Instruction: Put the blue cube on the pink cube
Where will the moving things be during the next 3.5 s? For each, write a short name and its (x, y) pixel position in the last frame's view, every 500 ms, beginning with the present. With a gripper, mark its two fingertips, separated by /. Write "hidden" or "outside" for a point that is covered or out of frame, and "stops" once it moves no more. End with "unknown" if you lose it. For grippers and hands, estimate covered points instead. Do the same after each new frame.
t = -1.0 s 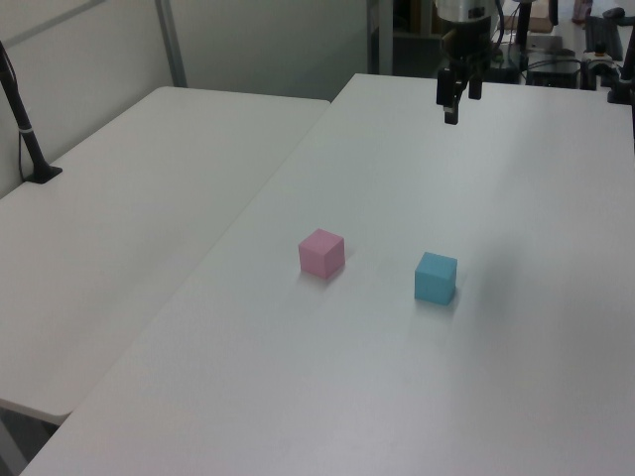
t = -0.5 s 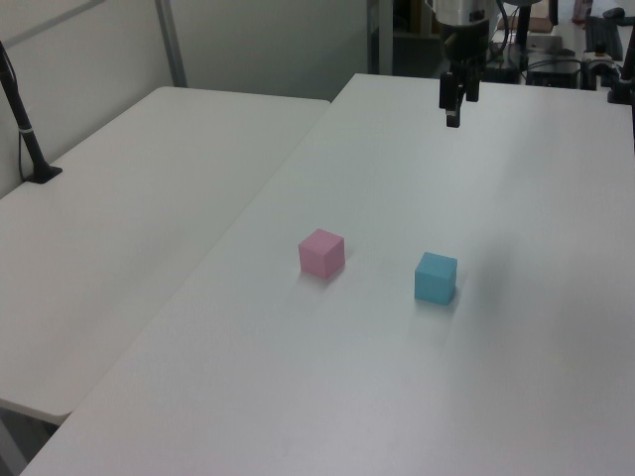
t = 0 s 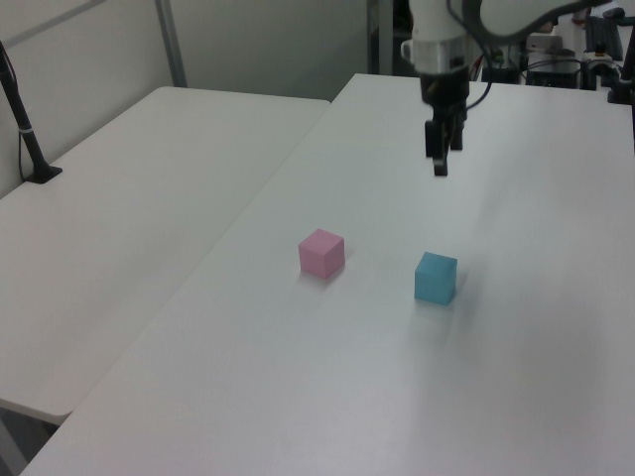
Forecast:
blue cube: (436, 278) (436, 278) (431, 272) (395, 219) (335, 182) (321, 215) (319, 228) (319, 228)
gripper: (457, 151)/(443, 175) (439, 243)/(430, 274) (451, 271)/(443, 300) (409, 217)/(400, 234) (344, 180)/(331, 194) (335, 215)/(322, 230) (339, 227)/(324, 247) (348, 180)/(325, 203)

